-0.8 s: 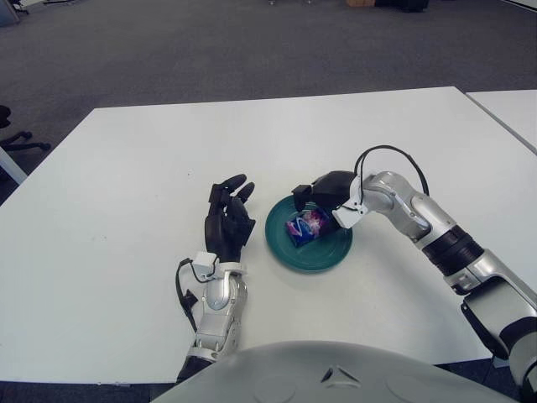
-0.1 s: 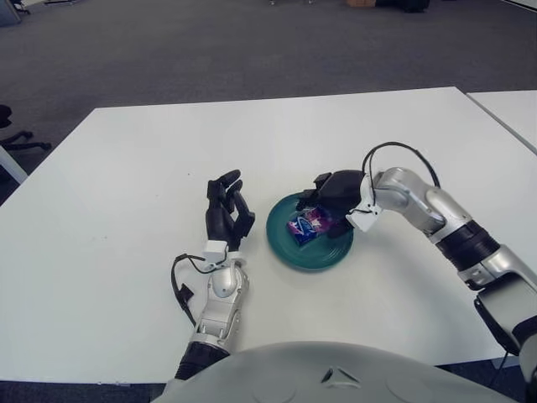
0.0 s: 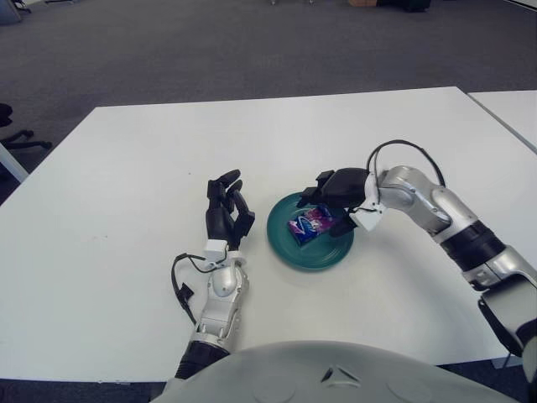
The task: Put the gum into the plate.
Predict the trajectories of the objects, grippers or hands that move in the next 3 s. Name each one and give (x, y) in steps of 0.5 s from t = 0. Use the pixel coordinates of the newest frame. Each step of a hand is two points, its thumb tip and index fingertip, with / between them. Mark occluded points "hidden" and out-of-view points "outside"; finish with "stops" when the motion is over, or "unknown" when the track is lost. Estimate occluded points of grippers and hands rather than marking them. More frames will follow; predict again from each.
left robot hand: (236, 193)/(239, 172) (239, 192)/(243, 175) (248, 191)/(254, 175) (246, 180)/(258, 166) (241, 180)/(255, 167) (233, 184)/(245, 170) (227, 187)/(235, 173)
right robot hand: (331, 233)/(298, 206) (320, 212)/(289, 171) (319, 174)/(310, 130) (359, 149)/(362, 127) (371, 167)/(377, 152) (364, 188)/(368, 175) (349, 193)/(351, 180)

